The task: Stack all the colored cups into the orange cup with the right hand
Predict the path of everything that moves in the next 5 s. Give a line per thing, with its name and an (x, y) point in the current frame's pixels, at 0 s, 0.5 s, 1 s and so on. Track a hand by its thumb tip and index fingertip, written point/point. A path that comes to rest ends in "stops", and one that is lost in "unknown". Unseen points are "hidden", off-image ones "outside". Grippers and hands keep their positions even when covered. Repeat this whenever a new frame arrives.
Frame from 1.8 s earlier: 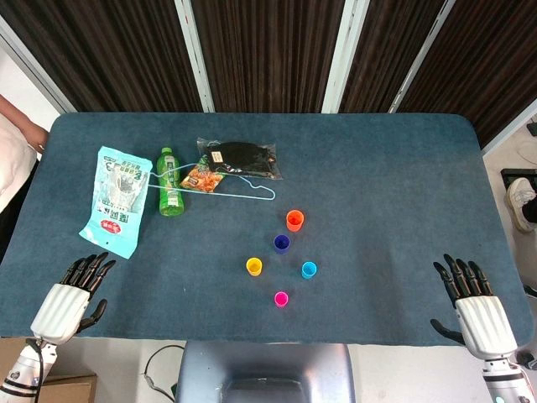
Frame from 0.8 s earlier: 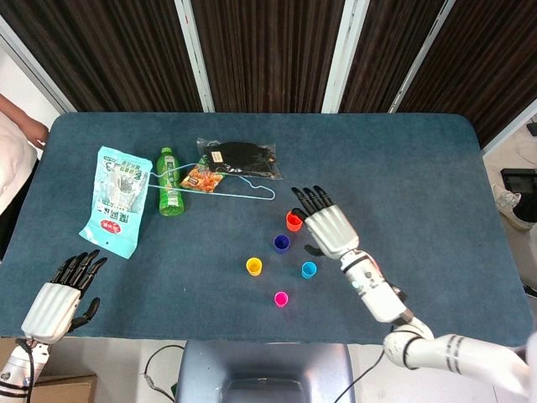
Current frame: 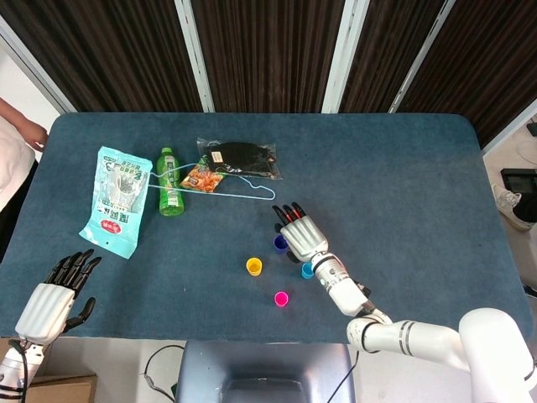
dark purple cup: (282, 243) (286, 229) (294, 215) stops
yellow cup: (254, 267) (254, 267) (254, 267) (254, 267) (254, 267) (254, 267) (257, 255) (272, 232) (295, 212) (295, 217) (295, 218)
right robot hand: (288, 253)/(277, 228) (288, 238)/(281, 217) (294, 223)/(289, 204) (301, 225)/(296, 206) (283, 249)/(267, 215) (264, 270)/(247, 241) (261, 262)/(250, 240) (274, 240)/(269, 221) (297, 221)/(294, 202) (299, 227)/(291, 196) (300, 258)/(282, 222)

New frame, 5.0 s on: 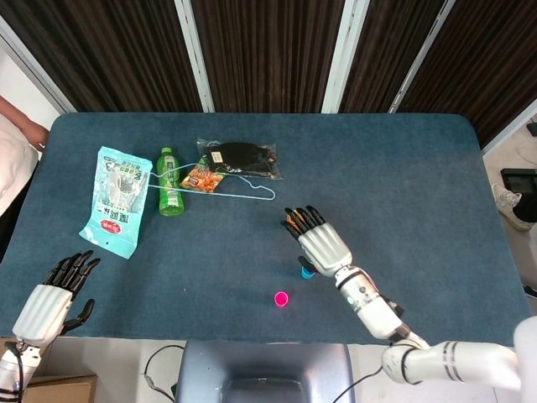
light blue cup: (309, 270) (309, 270) (308, 267) (304, 243) (298, 212) (296, 216) stops
pink cup: (281, 299) (281, 299) (281, 299) (281, 299) (281, 299) (281, 299) (281, 299) (281, 299) (280, 299) (286, 229) (300, 211)
right robot hand: (300, 258)/(282, 222) (319, 280)/(303, 254) (315, 275)/(303, 255) (307, 250)/(302, 234) (300, 220)/(298, 202) (296, 240)/(286, 216) (291, 291)/(266, 256) (292, 307)/(273, 284) (284, 306)/(274, 290) (288, 238)/(284, 221) (301, 219)/(298, 202)

